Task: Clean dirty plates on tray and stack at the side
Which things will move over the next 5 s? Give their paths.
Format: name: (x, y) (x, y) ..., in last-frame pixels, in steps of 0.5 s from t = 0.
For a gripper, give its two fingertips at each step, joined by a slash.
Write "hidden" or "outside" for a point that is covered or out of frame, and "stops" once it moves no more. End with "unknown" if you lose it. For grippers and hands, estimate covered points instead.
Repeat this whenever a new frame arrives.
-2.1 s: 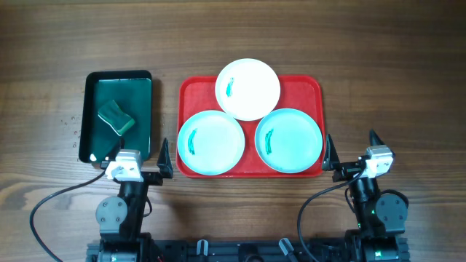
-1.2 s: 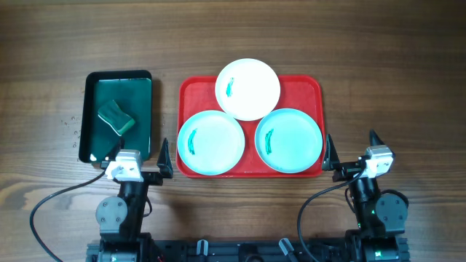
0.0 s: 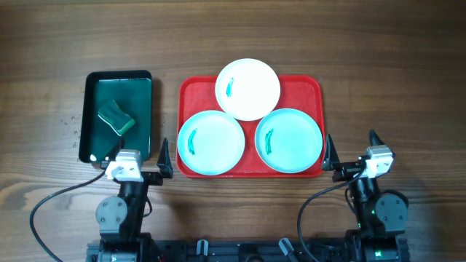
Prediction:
robot's left gripper: (125, 138)/(164, 140) (125, 138)/(164, 140) (172, 151)/(203, 193) (90, 70)/(131, 55) (101, 122)/(126, 99) (123, 125)/(126, 122) (107, 119)/(120, 107) (116, 127)/(130, 112) (105, 120)/(123, 102) (126, 121)/(127, 120) (111, 116)/(121, 106)

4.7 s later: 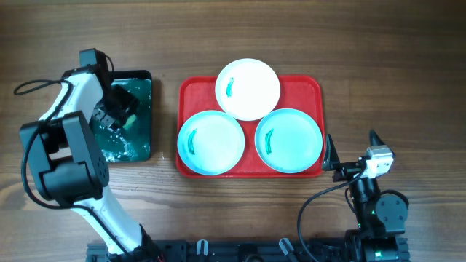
green sponge: (121, 115) (120, 114) (123, 117) (124, 116) (124, 117) (126, 118) (125, 119) (117, 106) (110, 94) (171, 128) (214, 147)
robot's left gripper: (122, 126)/(135, 112) (114, 112)/(116, 109) (127, 123)/(130, 120) (128, 125)/(136, 116) (116, 115)/(120, 111) (134, 123)/(135, 122) (123, 125)/(130, 118) (120, 105)/(120, 105) (118, 110)/(118, 110) (182, 117)/(182, 117) (214, 145)/(226, 144)

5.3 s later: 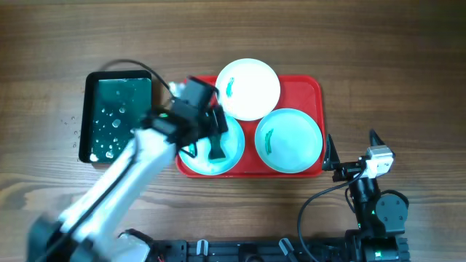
robot's left gripper: (186, 131)/(220, 123) (140, 141)/(176, 124) (141, 143)/(178, 126) (144, 143)/(180, 126) (144, 143)/(181, 126) (172, 142)/(205, 129) (188, 142)/(211, 134) (194, 151)/(211, 145) (206, 143)/(220, 138) (209, 142)/(220, 138) (210, 144)/(214, 142)
robot's right gripper: (330, 134)/(370, 130) (313, 145)/(324, 137) (316, 104)/(345, 111) (237, 113)/(257, 112) (237, 130)/(247, 128) (240, 135)/(240, 135) stops

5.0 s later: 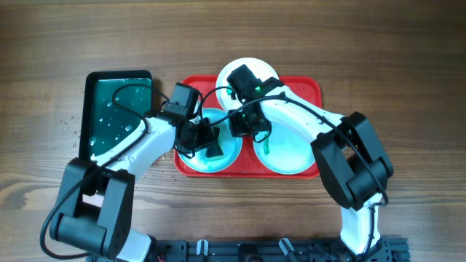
green sponge: (213, 142) (204, 142) (196, 140) (199, 133) (191, 134) (186, 139) (177, 142) (130, 128) (122, 131) stops
light blue plate: (209, 140) (207, 139) (207, 138) (207, 138) (207, 138) (206, 139) (206, 137) (212, 122) (205, 106) (246, 95) (292, 86)
robot's left gripper: (210, 144)/(214, 142) (204, 142)/(204, 142) (181, 137)/(181, 137) (203, 130)/(203, 130) (176, 132)/(176, 132) (198, 128)/(198, 128) (172, 137)/(172, 137) (127, 127)/(127, 126) (118, 133)/(118, 133) stops
robot's right gripper: (238, 134)/(238, 134) (237, 134)/(238, 134) (236, 134)/(236, 134) (236, 134)/(236, 134) (235, 135)/(236, 135) (236, 135)/(236, 135) (235, 136)/(236, 136) (243, 118)/(243, 118) (233, 91)/(234, 91) (219, 78)/(219, 78) (252, 91)/(253, 91)

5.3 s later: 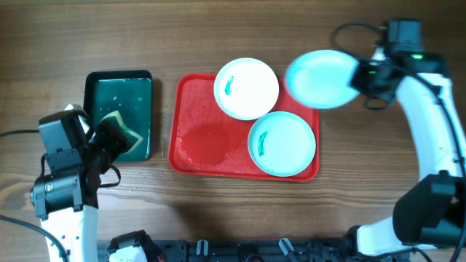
green sponge: (122, 132) (125, 132) (126, 131) (126, 130) (129, 130) (195, 131) (185, 118) (179, 129) (163, 123) (154, 128) (151, 131)
light blue plate: (322, 79) (348, 95) (352, 100) stops
white plate: (246, 89) (246, 89) (246, 89) (243, 89) (210, 124) (208, 134) (206, 133) (206, 134) (216, 109) (235, 77) (313, 73)
robot's left gripper: (118, 133)/(118, 133) (121, 133)/(121, 133) (121, 132)/(121, 132) (122, 132)/(122, 132) (125, 130)/(125, 130) (194, 128)/(194, 128) (174, 123)/(174, 123) (184, 130)/(184, 130) (160, 118)/(160, 118) (152, 130)/(152, 130) (153, 129)/(153, 129)
robot's right gripper: (358, 84)/(358, 84) (377, 106)/(382, 109) (304, 86)/(325, 93) (270, 96)/(279, 98) (241, 124)/(241, 124) (237, 131)/(237, 131) (236, 131)/(236, 131) (236, 131)/(236, 131) (238, 115)/(238, 115) (265, 53)/(265, 53) (331, 75)/(331, 75)

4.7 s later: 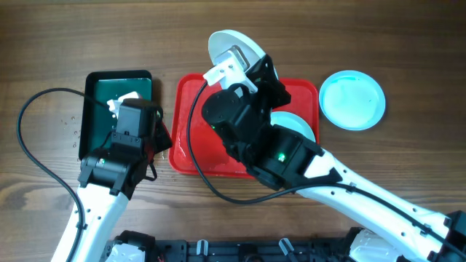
green sponge: (151, 131) (151, 131) (151, 131) (153, 131) (168, 132) (183, 133) (200, 141) (218, 135) (223, 130) (211, 127) (210, 127)
white plate: (243, 64) (360, 79) (353, 99) stops
pale turquoise plate: (282, 144) (282, 144) (282, 144) (282, 144) (258, 144) (235, 143) (225, 142) (235, 135) (232, 131) stops
robot's left gripper: (153, 130)/(153, 130) (153, 129)/(153, 129) (153, 129)/(153, 129) (154, 129)/(154, 129) (154, 129)/(154, 129) (160, 129)/(160, 129) (197, 143)/(197, 142) (215, 133)/(216, 133) (231, 131)/(231, 131) (214, 116)/(214, 116) (202, 122)/(202, 122)
robot's right gripper: (266, 54)/(266, 54) (395, 92)/(396, 92) (335, 106)/(349, 114) (304, 139)/(318, 140) (301, 144)/(311, 145) (281, 140)/(282, 140) (251, 144)/(252, 144) (267, 138)/(267, 138) (264, 133)/(264, 133) stops

